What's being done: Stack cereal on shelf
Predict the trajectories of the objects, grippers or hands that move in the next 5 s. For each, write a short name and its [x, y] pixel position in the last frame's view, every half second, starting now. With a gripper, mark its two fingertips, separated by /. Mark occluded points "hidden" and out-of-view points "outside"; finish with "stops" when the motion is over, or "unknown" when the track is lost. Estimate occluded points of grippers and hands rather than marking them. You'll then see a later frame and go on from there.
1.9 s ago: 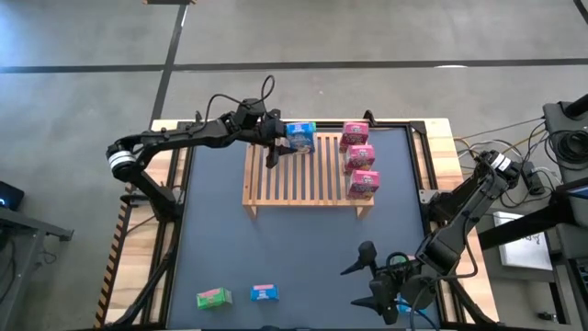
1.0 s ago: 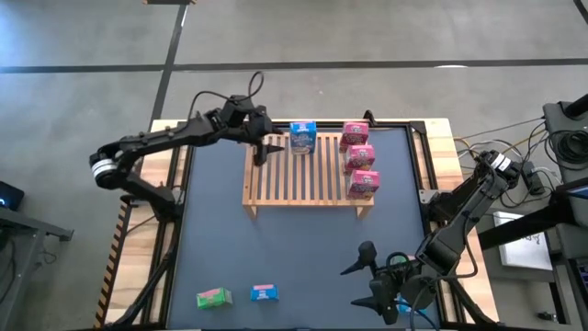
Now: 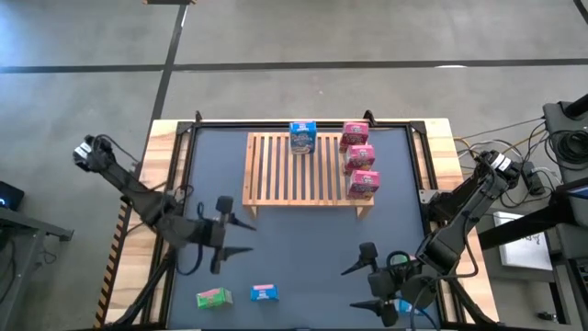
blue cereal box: [407, 306] [407, 306] [407, 306] [407, 306] [407, 306] [407, 306] [406, 305] [378, 294] [343, 280] [317, 244] [307, 189]
robot's left gripper: [257, 230]/[254, 248] [266, 239]/[264, 256] [272, 244]/[269, 261] [272, 244]/[270, 261] [273, 244]/[270, 260] [273, 243]/[270, 259] [273, 241]/[271, 258] [273, 240]/[271, 257] [274, 239]/[272, 256] [270, 235]/[268, 251] [271, 201]/[271, 218]
robot's right gripper: [349, 305]/[341, 276] [346, 302]/[340, 273] [366, 310]/[360, 282] [387, 323]/[389, 299] [402, 320]/[408, 297] [406, 319]/[409, 295] [410, 313]/[413, 297] [413, 312]/[414, 303] [361, 311]/[359, 300] [329, 234]/[327, 223] [323, 192]/[322, 182]

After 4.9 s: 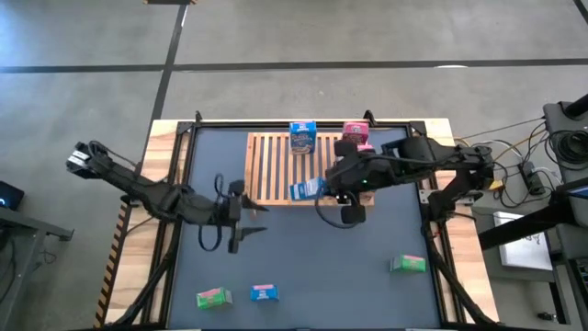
blue cereal box: [308, 188] [306, 189] [304, 189] [302, 189] [300, 183] [292, 171] [301, 164] [305, 163] stops
robot's left gripper: [269, 211]/[268, 227] [287, 185]/[287, 209] [297, 178]/[300, 199] [297, 185]/[299, 195] [293, 179]/[294, 190] [288, 166]/[288, 176] [299, 160]/[299, 169] [302, 159]/[302, 168] stops
robot's right gripper: [325, 193]/[324, 183] [314, 194]/[314, 185] [312, 195]/[311, 185] [312, 195]/[312, 185] [316, 197]/[315, 177] [333, 238]/[326, 216] [362, 243]/[355, 221] [364, 242]/[358, 220] [362, 244]/[355, 222] stops

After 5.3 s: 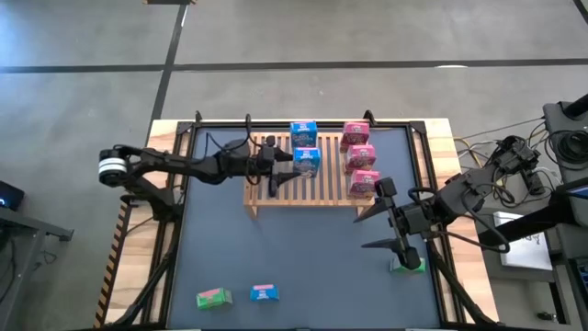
blue cereal box: [265, 293] [265, 293] [265, 293] [265, 293] [265, 293] [265, 293] [267, 285] [269, 276] [271, 268] [278, 244] [285, 217]
robot's left gripper: [300, 159]/[301, 173] [277, 163]/[278, 178] [256, 229]/[254, 246] [259, 268]/[256, 285] [262, 282]/[261, 300] [257, 279]/[258, 302] [258, 283]/[258, 305] [258, 288]/[258, 299] [263, 271]/[262, 281] [279, 218]/[278, 228] [287, 193]/[286, 203]

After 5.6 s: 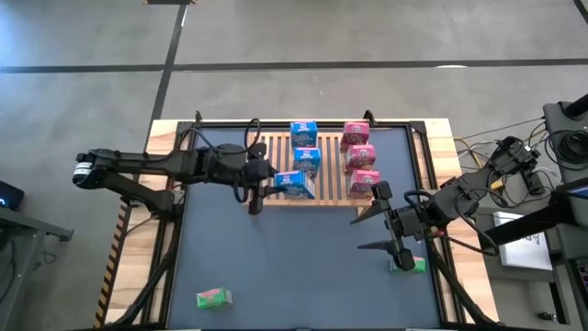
blue cereal box: [294, 185] [300, 185] [304, 184] stops
robot's left gripper: [287, 179]/[287, 189] [295, 181]/[294, 190] [297, 175]/[296, 185] [300, 176]/[299, 185] [297, 171]/[297, 187] [274, 166]/[274, 182] [257, 178]/[257, 195] [256, 186]/[256, 202] stops
robot's right gripper: [356, 246]/[350, 225] [356, 246]/[350, 225] [356, 247]/[350, 225] [356, 247]/[350, 225] [356, 247]/[350, 226] [356, 247]/[349, 226] [355, 247]/[349, 227] [354, 243]/[348, 223] [354, 243]/[348, 223] [352, 232]/[349, 211] [369, 138]/[375, 117]

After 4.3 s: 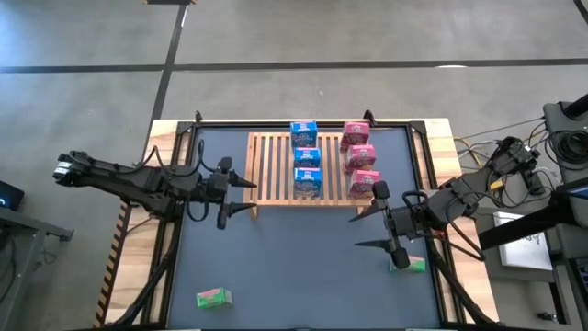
robot's left gripper: [258, 187]/[257, 203] [258, 187]/[258, 204] [259, 186]/[259, 203] [259, 185]/[259, 202] [259, 185]/[259, 201] [259, 181]/[260, 198] [263, 184]/[264, 200] [268, 185]/[269, 201] stops
robot's right gripper: [354, 243]/[348, 223] [360, 174]/[363, 152] [364, 109]/[369, 90] [352, 81]/[355, 67] [343, 85]/[344, 75] [366, 77]/[367, 65] [421, 160]/[415, 145] [402, 164]/[395, 151] [364, 214]/[353, 201] [384, 252]/[380, 238] [411, 267]/[411, 253]

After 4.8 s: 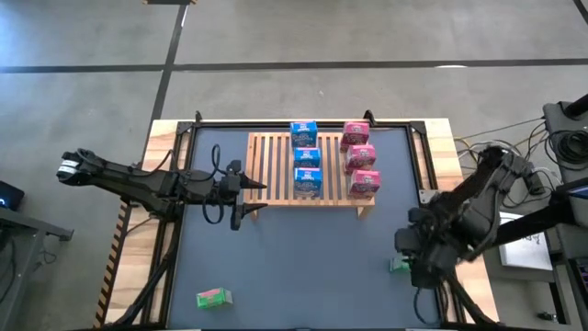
green cereal box: [408, 264] [408, 264] [408, 264] [408, 264] [407, 264] [398, 271] [358, 256] [311, 235] [296, 221] [293, 218] [292, 215]
robot's left gripper: [267, 188]/[268, 204] [267, 188]/[268, 204] [267, 191]/[267, 206] [267, 191]/[267, 206] [267, 191]/[267, 206] [267, 190]/[267, 206] [268, 189]/[268, 205] [272, 192]/[270, 213] [283, 202]/[281, 228] [290, 207]/[289, 233] [289, 214]/[288, 226]
robot's right gripper: [403, 261]/[402, 247] [409, 271]/[410, 255] [408, 273]/[412, 249] [410, 271]/[412, 250] [409, 272]/[410, 256] [406, 276]/[406, 268] [366, 261]/[365, 251] [321, 239]/[320, 229] [302, 224]/[303, 215] stops

